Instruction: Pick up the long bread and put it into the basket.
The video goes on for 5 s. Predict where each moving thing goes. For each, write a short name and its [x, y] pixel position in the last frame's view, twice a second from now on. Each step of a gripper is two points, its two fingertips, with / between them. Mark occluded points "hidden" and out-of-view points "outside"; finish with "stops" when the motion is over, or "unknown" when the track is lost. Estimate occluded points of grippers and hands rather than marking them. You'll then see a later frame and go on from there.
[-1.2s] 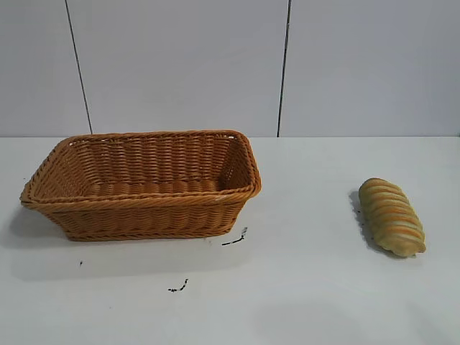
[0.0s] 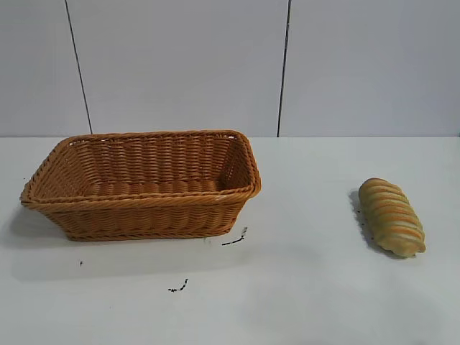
long ridged bread loaf: [392, 217] [392, 217] [392, 217] [392, 217] [391, 217] [393, 204] [400, 105] [333, 35] [195, 40] [142, 114] [136, 152]
black robot gripper: outside [448, 140]/[459, 142] [407, 145]/[458, 147] [364, 184]/[437, 185] [365, 210]/[414, 209] [379, 204]/[402, 201] [386, 107]/[410, 103] [320, 36]/[342, 32] [185, 49]/[200, 42] [136, 130]/[148, 121] [133, 167]/[143, 157]

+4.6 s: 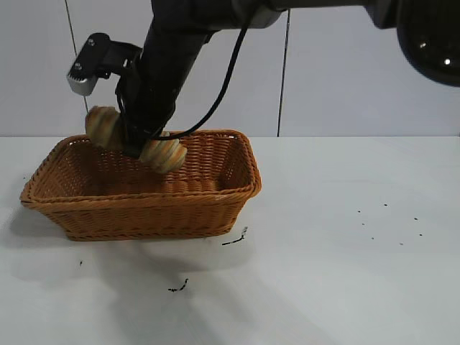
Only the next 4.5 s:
long ridged bread loaf: [135, 139] [136, 156] [133, 166] [130, 176] [128, 181] stops
black robot gripper: [132, 157]/[142, 147] [133, 169]/[145, 159] [135, 145]/[165, 132] [137, 120]/[186, 105] [203, 103]/[259, 92] [309, 89]/[365, 89] [354, 52]/[418, 60] outside outside outside

